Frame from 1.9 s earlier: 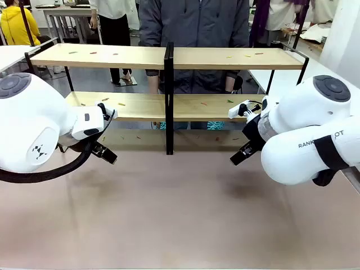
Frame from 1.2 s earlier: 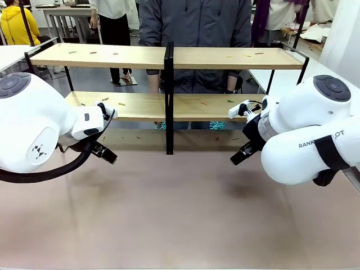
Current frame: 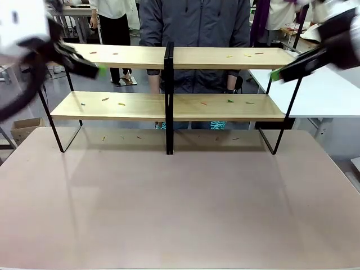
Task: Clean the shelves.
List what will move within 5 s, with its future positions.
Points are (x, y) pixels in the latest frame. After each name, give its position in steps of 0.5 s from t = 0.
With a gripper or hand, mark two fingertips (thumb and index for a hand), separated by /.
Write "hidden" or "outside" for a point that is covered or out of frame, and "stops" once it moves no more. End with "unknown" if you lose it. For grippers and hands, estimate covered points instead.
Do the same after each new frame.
turquoise microfiber duster: (166, 118) (167, 118) (170, 116) (195, 48) (186, 21) (169, 4) (148, 1) (137, 6) (136, 13) (137, 17) (136, 18)
hand on the left: (161, 118)/(157, 124) (162, 116)/(159, 122) (167, 108)/(163, 115) (182, 40)/(188, 50) outside outside (141, 3)/(157, 0) (143, 12)/(159, 2) (146, 16)/(160, 3) stops
robot's left gripper: (103, 73)/(78, 55) (44, 54)/(18, 35) outside outside outside (69, 75)/(46, 67) (86, 73)/(61, 67) (88, 68)/(63, 62) (86, 61)/(59, 54) (81, 56)/(54, 48) (82, 59)/(56, 50)
robot's right gripper: (298, 64)/(272, 77) outside/(335, 71) outside/(336, 73) (349, 67)/(324, 81) (338, 71)/(314, 84) (333, 73)/(310, 86) (328, 77)/(305, 90) (324, 80)/(301, 93) (322, 81)/(299, 93) (321, 81)/(299, 94) (308, 78)/(285, 88)

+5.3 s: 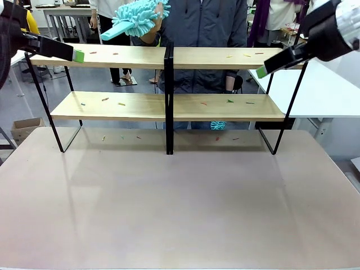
robot's right gripper: (286, 68)/(261, 73) (293, 55)/(266, 58) (296, 57)/(267, 56) (297, 57)/(268, 56) (297, 57)/(268, 56) (288, 59)/(259, 54) (271, 59)/(238, 51) (274, 59)/(239, 53) (276, 65)/(241, 60) (275, 63)/(240, 59) (274, 62)/(238, 60)

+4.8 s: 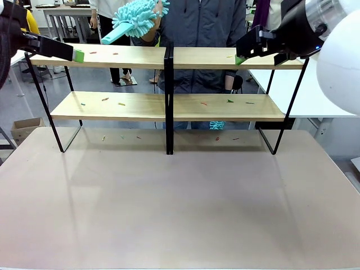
turquoise microfiber duster: (136, 20) (138, 20) (138, 20) (138, 20) (138, 20) (138, 19) (137, 19) (137, 18) (132, 16) (120, 11) (48, 1)
turquoise microfiber duster: (219, 117) (219, 117) (219, 117) (219, 117) (219, 117) (219, 117) (220, 117) (221, 117) (224, 117) (230, 117) (217, 119)
hand on the left: (146, 17)/(159, 1) (147, 18)/(160, 2) (148, 18)/(161, 2) (148, 18)/(161, 2) (147, 18)/(161, 2) (148, 18)/(162, 2) (149, 18)/(162, 3) (150, 18)/(163, 3) (154, 22)/(169, 11) (161, 32)/(182, 29) (179, 94)/(181, 100)
hand on the right: (223, 109)/(226, 116) (223, 109)/(226, 116) (223, 109)/(226, 116) (223, 109)/(226, 116) (223, 109)/(226, 116) (223, 109)/(226, 116) (224, 109)/(226, 116) (225, 109)/(228, 116) (228, 110)/(231, 116) (234, 110)/(237, 116) (224, 115)/(226, 122)
robot's left gripper: (82, 58)/(56, 50) (82, 58)/(56, 50) (82, 58)/(56, 50) (88, 41)/(63, 42) (100, 39)/(80, 51) (117, 14)/(111, 43) (120, 17)/(116, 47) (125, 22)/(122, 43) (129, 31)/(128, 37) (115, 26)/(115, 30) outside

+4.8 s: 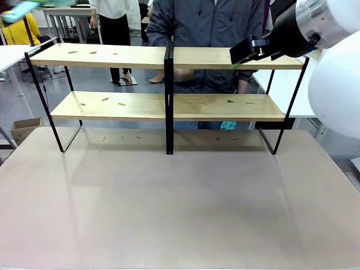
turquoise microfiber duster: (48, 1) hidden hidden hidden hidden (75, 146) (96, 195) (128, 228) (180, 210) (194, 200) (204, 181)
turquoise microfiber duster: (230, 117) (198, 122) (195, 124) (194, 124) (199, 105) (198, 89) (168, 84) (140, 80) (113, 82) (82, 94) (78, 104)
hand on the left: (181, 74)/(187, 80) (177, 123)/(172, 129) (170, 124)/(164, 130) (169, 123)/(164, 129) (178, 103)/(172, 107) (181, 85)/(175, 88) (162, 71)/(157, 75) (142, 60)/(138, 65) (119, 59)/(113, 63) (99, 63)/(92, 67) (102, 68)/(95, 73)
hand on the right: (234, 110)/(237, 117) (208, 121)/(210, 129) (205, 123)/(205, 130) (202, 121)/(201, 128) (218, 114)/(219, 120) (231, 108)/(234, 115) stops
robot's left gripper: (41, 4)/(42, 9) outside outside outside outside outside (3, 229)/(4, 227) (74, 249)/(73, 246) (164, 238)/(160, 236) (166, 234)/(163, 232) (199, 204)/(194, 204)

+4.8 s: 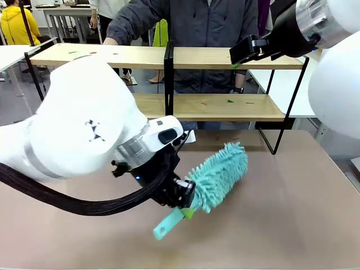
turquoise microfiber duster: (205, 188) (202, 169) (198, 151) (195, 145) (197, 144) (202, 146) (213, 153) (222, 160) (229, 176) (236, 184) (231, 174)
turquoise microfiber duster: (70, 110) (91, 96) (114, 83) (131, 80) (106, 94) (71, 115) (63, 115) hidden hidden hidden hidden
red paper scrap: (217, 139) (217, 139) (217, 139) (217, 139) (217, 139) (217, 139) hidden hidden hidden (282, 207) (285, 217)
thin red paper scrap: (199, 137) hidden hidden hidden hidden hidden hidden hidden hidden hidden (280, 212)
hand on the left: (97, 70)/(89, 75) (110, 66)/(103, 70) (126, 61)/(119, 66) (134, 60)/(128, 65) (116, 66)/(109, 70) (99, 76)/(92, 79) (110, 86)/(102, 89) (133, 102)/(128, 107) (150, 116)/(145, 122) (153, 124)/(148, 128) (153, 116)/(149, 122)
hand on the right: (231, 107)/(233, 114) (230, 104)/(230, 111) (228, 101)/(228, 108) (228, 100)/(227, 108) (228, 100)/(227, 107) (228, 100)/(228, 108) (227, 103)/(227, 110) (222, 108)/(223, 115) (218, 112)/(220, 119) (218, 114)/(220, 120) (219, 110)/(221, 117)
robot's left gripper: (190, 217)/(185, 216) (205, 189)/(200, 190) (201, 172)/(198, 173) (205, 163)/(202, 164) (206, 163)/(203, 164) (209, 169)/(206, 170) (219, 177)/(215, 178) (221, 184)/(218, 184) (217, 192)/(213, 192) (201, 207)/(199, 206) (197, 188)/(195, 187)

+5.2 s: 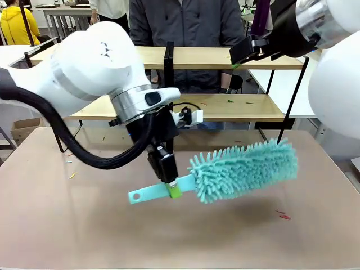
turquoise microfiber duster: (220, 175) (160, 143) (102, 114) (91, 117) (118, 152) (149, 183) (179, 199) (199, 177) (201, 172) (206, 163) (212, 153)
turquoise microfiber duster: hidden hidden (202, 46) (229, 31) (211, 44) (211, 35) (209, 40) (184, 97) hidden hidden hidden
hand on the left: (154, 110)/(150, 116) (165, 77)/(161, 82) (183, 46)/(179, 51) (203, 25)/(203, 33) (173, 28)/(179, 32) (171, 30)/(179, 30) (177, 46)/(184, 45) (172, 97)/(167, 103) (160, 108)/(156, 115) (161, 100)/(158, 106) (163, 91)/(159, 97)
hand on the right: (219, 107)/(222, 114) (225, 107)/(228, 114) (231, 107)/(234, 114) (235, 106)/(237, 113) (233, 106)/(236, 113) (231, 107)/(234, 114) stops
robot's left gripper: (182, 194)/(180, 193) (137, 191)/(136, 190) (74, 153)/(74, 153) (56, 165)/(57, 165) (69, 178)/(70, 178) (129, 230)/(128, 229) (141, 227)/(139, 226) (186, 201)/(182, 201) (189, 200)/(185, 200) (197, 185)/(193, 186) (201, 168)/(198, 168)

